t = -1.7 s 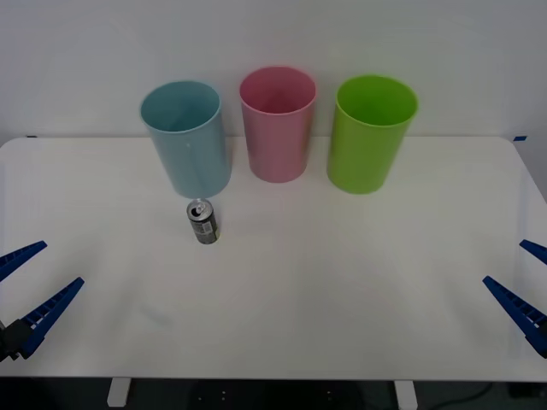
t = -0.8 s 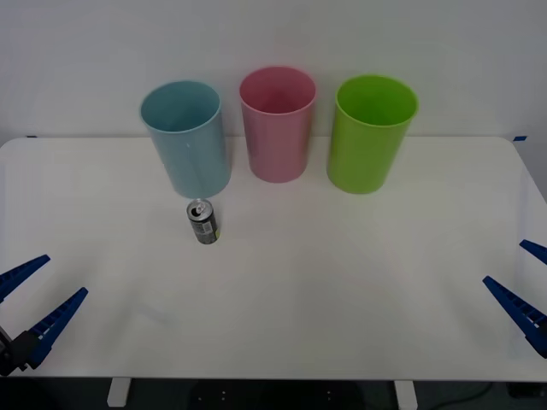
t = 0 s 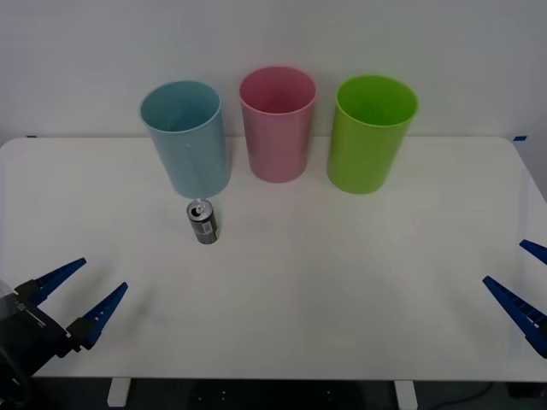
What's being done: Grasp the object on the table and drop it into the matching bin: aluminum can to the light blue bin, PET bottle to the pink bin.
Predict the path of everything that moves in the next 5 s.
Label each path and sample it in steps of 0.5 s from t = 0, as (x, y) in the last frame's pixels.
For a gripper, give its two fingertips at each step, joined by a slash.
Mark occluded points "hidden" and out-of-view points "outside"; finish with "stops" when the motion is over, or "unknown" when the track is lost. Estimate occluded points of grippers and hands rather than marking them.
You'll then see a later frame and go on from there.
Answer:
black aluminum can: (203, 221) (203, 221) (203, 221) (203, 221) (203, 221) (203, 221) (203, 221) (203, 221) (203, 222) (191, 219) (162, 209)
robot's left gripper: (123, 282)/(85, 261) (141, 267)/(104, 248) (165, 254)/(129, 235) (189, 245)/(153, 228) (203, 237)/(167, 221) (210, 230)/(175, 214) (221, 224)/(186, 207) (223, 223)/(189, 207) (212, 216)/(204, 212) (208, 211)/(206, 210) (170, 207)/(167, 206)

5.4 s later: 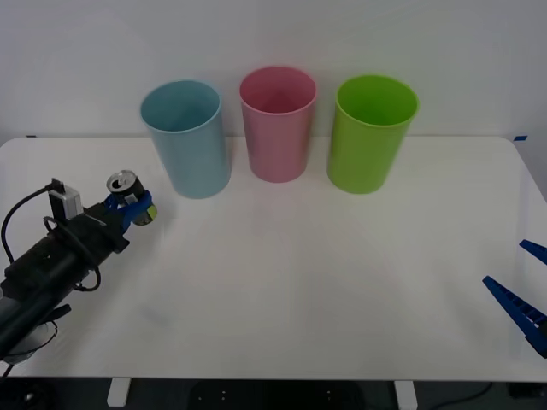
black aluminum can: (132, 197) (112, 169) (105, 136) (104, 103) (113, 75) (150, 63) (168, 62) (172, 60) hidden hidden hidden
robot's left gripper: (142, 188)/(139, 187) (124, 159)/(122, 158) (105, 126)/(103, 125) (98, 78)/(96, 78) (126, 66)/(123, 65) (162, 55)/(159, 54) (180, 53)/(178, 52) (187, 54)/(171, 48) (195, 56)/(156, 44) (163, 69)/(128, 56) (112, 116)/(78, 95)

